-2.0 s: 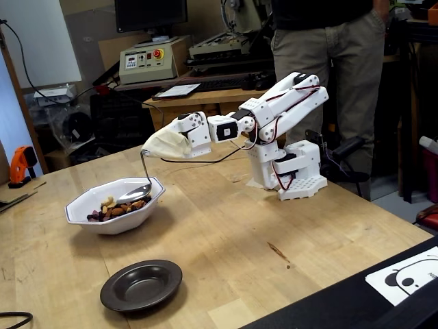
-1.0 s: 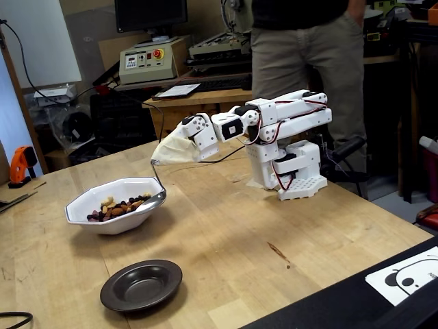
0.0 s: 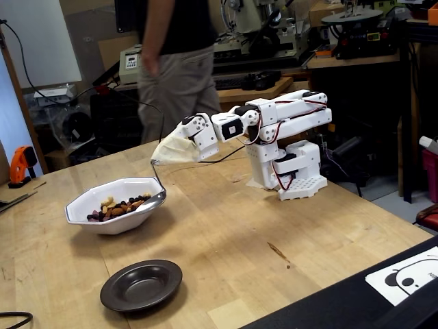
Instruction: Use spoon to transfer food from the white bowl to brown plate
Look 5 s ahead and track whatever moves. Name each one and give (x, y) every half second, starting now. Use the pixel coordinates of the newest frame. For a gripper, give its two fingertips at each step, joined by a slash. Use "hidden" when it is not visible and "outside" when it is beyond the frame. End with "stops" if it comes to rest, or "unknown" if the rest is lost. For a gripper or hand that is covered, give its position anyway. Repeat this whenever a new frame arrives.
bent metal spoon: (155, 193) (155, 193) (155, 193) (155, 193) (155, 193) (155, 193) (155, 193) (155, 193) (155, 193) (154, 192) (145, 167)
robot gripper: (151, 159)/(153, 163) (151, 159)/(153, 163) (151, 159)/(153, 163) (151, 159)/(153, 163) (151, 159)/(153, 163) (151, 159)/(153, 163) (151, 159)/(153, 163) (151, 159)/(153, 163) (151, 159)/(153, 163) (151, 157)/(153, 162) (146, 131)/(148, 136)

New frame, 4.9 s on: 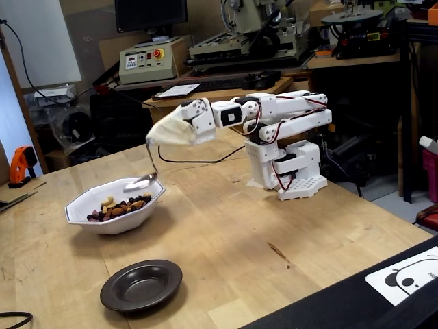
bent metal spoon: (145, 173) (144, 142) (154, 136) (131, 135) (107, 134) (104, 141) (106, 149) (106, 149) (109, 139) (114, 138) (120, 148)
robot gripper: (146, 138)/(148, 143) (146, 106)/(149, 110) (152, 99)/(154, 104) (131, 97)/(133, 102) (110, 95)/(112, 100) (106, 102)/(108, 106) (107, 111)/(109, 115) (106, 112)/(108, 117) (108, 106)/(110, 110) (113, 107)/(115, 111) (119, 118)/(120, 123)

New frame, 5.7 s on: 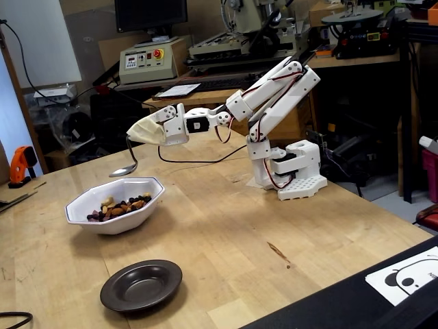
bent metal spoon: (127, 162) (127, 162) (123, 174) (115, 179) (108, 178) (108, 178) (109, 175) (113, 174) (120, 181) (127, 192) (124, 199)
robot gripper: (127, 134)/(129, 138) (127, 134)/(129, 138) (119, 145)/(121, 149) (109, 150)/(111, 154) (103, 147)/(105, 152) (103, 147)/(105, 152) (103, 147)/(105, 152) (107, 152)/(109, 156) (116, 164)/(118, 168) (121, 175)/(123, 179) (120, 183)/(123, 188)

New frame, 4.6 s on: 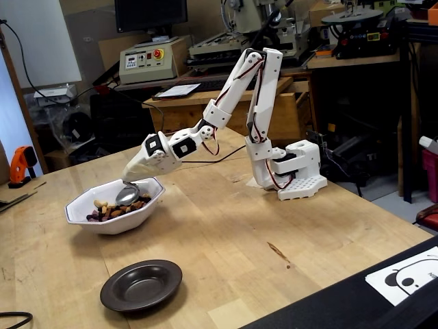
bent metal spoon: (128, 194) (124, 201) (123, 204) (124, 204) (126, 195) (126, 188) (125, 188) (127, 193) (128, 200) (128, 209) (126, 210)
robot gripper: (122, 178)/(125, 182) (120, 185)/(123, 189) (121, 188)/(124, 192) (120, 186)/(123, 191) (120, 176)/(123, 180) (120, 168)/(123, 172) (120, 168)/(123, 172) (125, 179)/(128, 183) (129, 189)/(131, 193) (127, 194)/(130, 198) (125, 193)/(127, 197)

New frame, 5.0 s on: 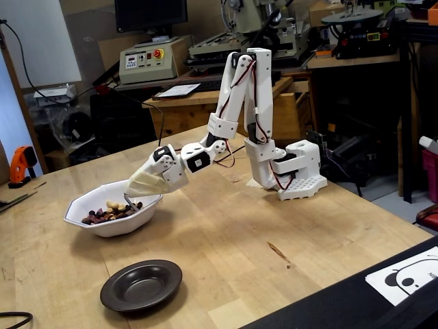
bent metal spoon: (126, 210) (124, 209) (125, 207) (126, 203) (114, 192) (109, 187) (109, 189) (125, 202) (145, 216) (153, 222) (147, 219)
brown almonds: (118, 216) (117, 215) (117, 215) (117, 213) (106, 202) (101, 196) (101, 200) (118, 214) (139, 231) (148, 237) (140, 233)
robot gripper: (125, 193)/(127, 197) (121, 188)/(123, 192) (119, 183)/(122, 187) (119, 176)/(122, 180) (112, 161)/(114, 166) (108, 154)/(110, 159) (109, 156)/(111, 161) (125, 165)/(127, 170) (145, 175)/(147, 181) (155, 180)/(157, 186) (155, 180)/(158, 186)

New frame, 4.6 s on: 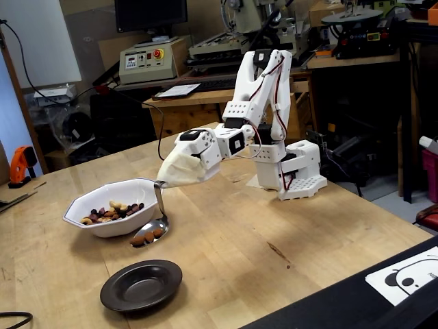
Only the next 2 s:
bent metal spoon: (153, 222) (145, 218) (135, 212) (129, 210) (125, 208)
brown almonds: (148, 237) (138, 232) (133, 230) (135, 264) (137, 292)

